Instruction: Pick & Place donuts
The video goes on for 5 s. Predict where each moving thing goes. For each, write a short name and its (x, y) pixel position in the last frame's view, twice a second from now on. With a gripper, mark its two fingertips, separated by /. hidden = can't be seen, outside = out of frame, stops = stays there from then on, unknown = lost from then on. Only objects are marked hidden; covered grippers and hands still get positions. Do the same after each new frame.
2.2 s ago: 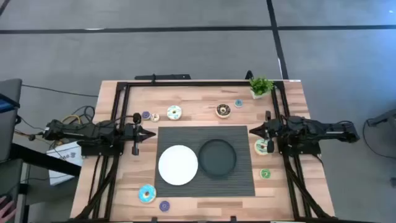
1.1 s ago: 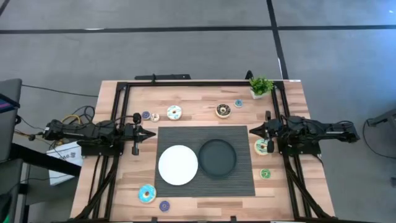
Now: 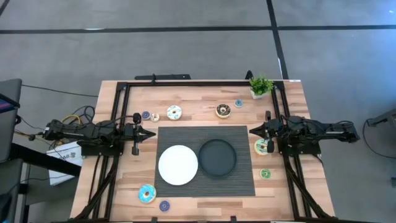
robot's left gripper: (156, 135)/(156, 135) (156, 135)/(156, 135) (156, 138)/(156, 138) (156, 125)/(156, 125) (170, 131)/(170, 131) (170, 165)/(170, 165) (149, 179)/(149, 179) (149, 180)/(148, 187) (146, 183)/(145, 192) stops

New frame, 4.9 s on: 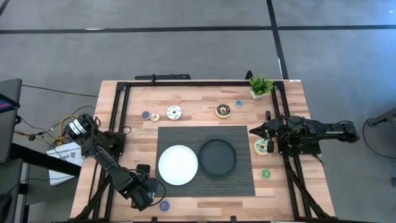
large blue frosted donut: (147, 193) (147, 193) (170, 162) (181, 150) (180, 153) (180, 154) stops
robot's left gripper: (147, 184)/(146, 190) (145, 184)/(145, 187) (175, 153)/(175, 156) (181, 146)/(181, 149) (181, 148)/(181, 152) (180, 149)/(180, 153) (178, 147)/(179, 155) (180, 145)/(180, 154) (194, 136)/(196, 144) (208, 147)/(208, 147) (208, 148)/(208, 149)

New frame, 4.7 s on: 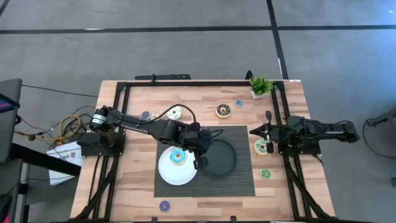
robot's left gripper: (208, 148)/(208, 148) (208, 148)/(208, 148) (203, 155)/(203, 155) (182, 148)/(182, 148) (159, 139)/(159, 139) (155, 139)/(155, 139) (154, 143)/(154, 143) stops
robot's right gripper: (249, 133)/(249, 133) (249, 132)/(249, 132) (249, 130)/(249, 130) (244, 117)/(244, 117) (242, 96)/(242, 96) (230, 98)/(236, 99) (233, 99)/(243, 104) (235, 102)/(244, 107) stops

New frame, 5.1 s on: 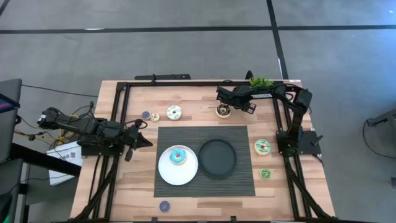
robot's left gripper: (153, 145)/(153, 145) (153, 144)/(153, 144) (154, 142)/(154, 142) (153, 142)/(153, 142) (153, 143)/(153, 143) (153, 142)/(153, 142) (153, 142)/(153, 142) (154, 142)/(154, 142) (159, 141)/(159, 141) (173, 130)/(173, 130) (181, 129)/(181, 129)
robot's right gripper: (235, 103)/(242, 106) (224, 109)/(230, 105) (214, 149)/(215, 141) (206, 164)/(206, 156) (202, 163)/(203, 154) (204, 162)/(206, 154) (206, 163)/(208, 153) (207, 159)/(211, 149) (228, 149)/(228, 148) (245, 137)/(245, 137) (245, 128)/(245, 128)

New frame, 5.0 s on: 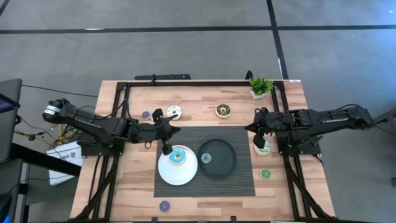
robot's left gripper: (181, 129)/(181, 129) (180, 125)/(180, 126) (152, 114)/(159, 117) (143, 108)/(152, 109) (140, 110)/(149, 111) (141, 110)/(150, 111) (141, 114)/(150, 115) (140, 115)/(149, 116) stops

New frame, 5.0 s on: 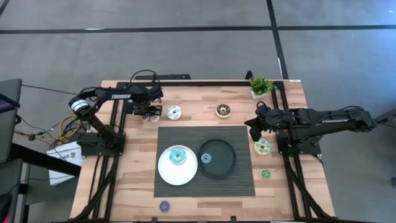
small purple donut: (145, 116) (145, 113) hidden hidden hidden hidden hidden (213, 149) stops
robot's left gripper: (141, 117)/(148, 118) (145, 111)/(152, 112) (181, 112)/(186, 116) (212, 134)/(215, 141) (214, 146)/(216, 152) (214, 143)/(215, 150) (212, 141)/(215, 151) (218, 135)/(221, 146) (209, 136)/(209, 137) (186, 136)/(186, 136) (162, 133)/(162, 134)
robot's right gripper: (245, 123)/(245, 123) (245, 123)/(245, 123) (245, 124)/(245, 123) (245, 127)/(245, 127) (247, 129)/(247, 129) (247, 129)/(247, 129) (247, 129)/(247, 129) (247, 129)/(247, 129) (247, 129)/(247, 129) (243, 126)/(243, 126) (228, 114)/(231, 111)

